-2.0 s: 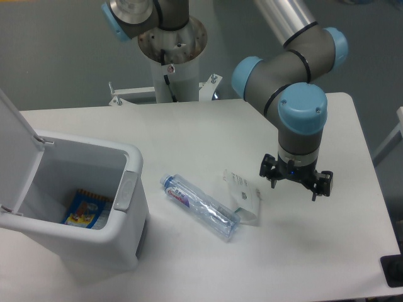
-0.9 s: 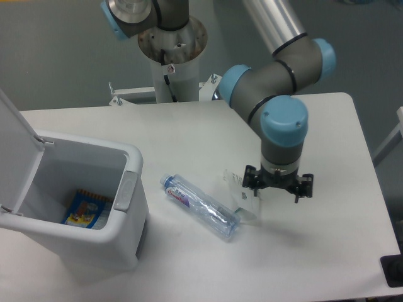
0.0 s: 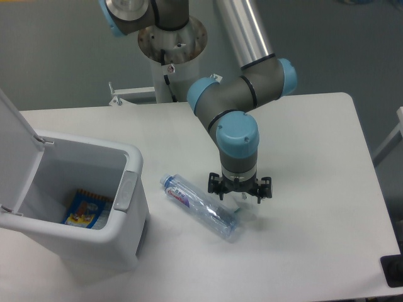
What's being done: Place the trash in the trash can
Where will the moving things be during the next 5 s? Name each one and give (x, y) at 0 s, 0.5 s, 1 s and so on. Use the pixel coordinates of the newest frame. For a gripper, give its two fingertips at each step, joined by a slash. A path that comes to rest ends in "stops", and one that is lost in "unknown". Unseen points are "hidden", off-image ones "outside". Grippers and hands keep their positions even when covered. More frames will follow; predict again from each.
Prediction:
white plastic wrapper: (244, 196) (249, 197) (259, 198) (261, 210) (274, 228) (268, 237) (231, 240) (178, 231) (103, 205) (77, 198) (87, 212)
gripper: (257, 199)/(223, 196) (256, 198)/(244, 197) (252, 198)/(252, 198) (254, 203)/(254, 203) (278, 218)/(278, 218) (282, 225)/(282, 225) (236, 223)/(236, 223) (188, 208)/(188, 208) (117, 184)/(117, 184) (79, 173)/(73, 172) (114, 177)/(57, 162)

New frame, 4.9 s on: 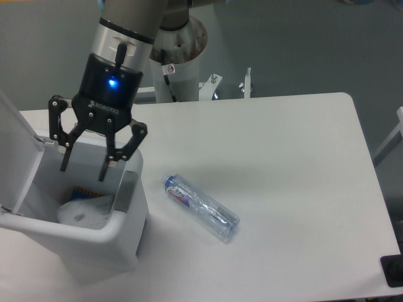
clear plastic bottle: (201, 207) (201, 207) (201, 207) (201, 207) (201, 207) (201, 207) (201, 207) (201, 207) (201, 207) (205, 201) (212, 205)
gripper: (110, 176)/(52, 160) (168, 198)/(112, 188) (248, 228)/(206, 231) (266, 221)/(233, 233) (250, 210)/(220, 224) (243, 208)/(214, 225) (238, 209)/(211, 226) (238, 211)/(211, 229) (236, 215)/(213, 231) (233, 217)/(216, 229) (240, 221)/(222, 233)

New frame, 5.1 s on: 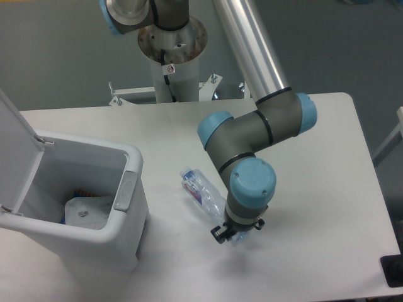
clear plastic bottle: (214, 206) (235, 226) (250, 238) (240, 232) (193, 221) (129, 213) (87, 213) (94, 208) (109, 192) (113, 185) (109, 185)
gripper: (243, 224)/(225, 236) (269, 244)/(250, 258) (295, 261)/(275, 273) (289, 256)/(265, 264) (241, 231)/(208, 231) (161, 234)/(124, 229) (102, 244)/(63, 237) (97, 245)/(46, 231) (117, 237)/(59, 220) (211, 237)/(156, 225) (290, 226)/(246, 222)

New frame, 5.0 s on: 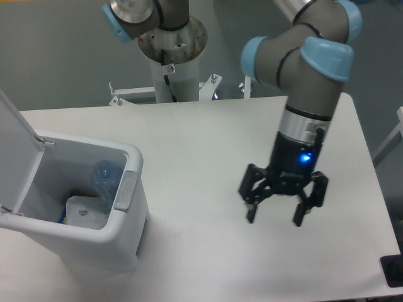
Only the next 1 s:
gripper: (290, 226)/(246, 222) (326, 199)/(284, 199) (321, 189)/(282, 178)

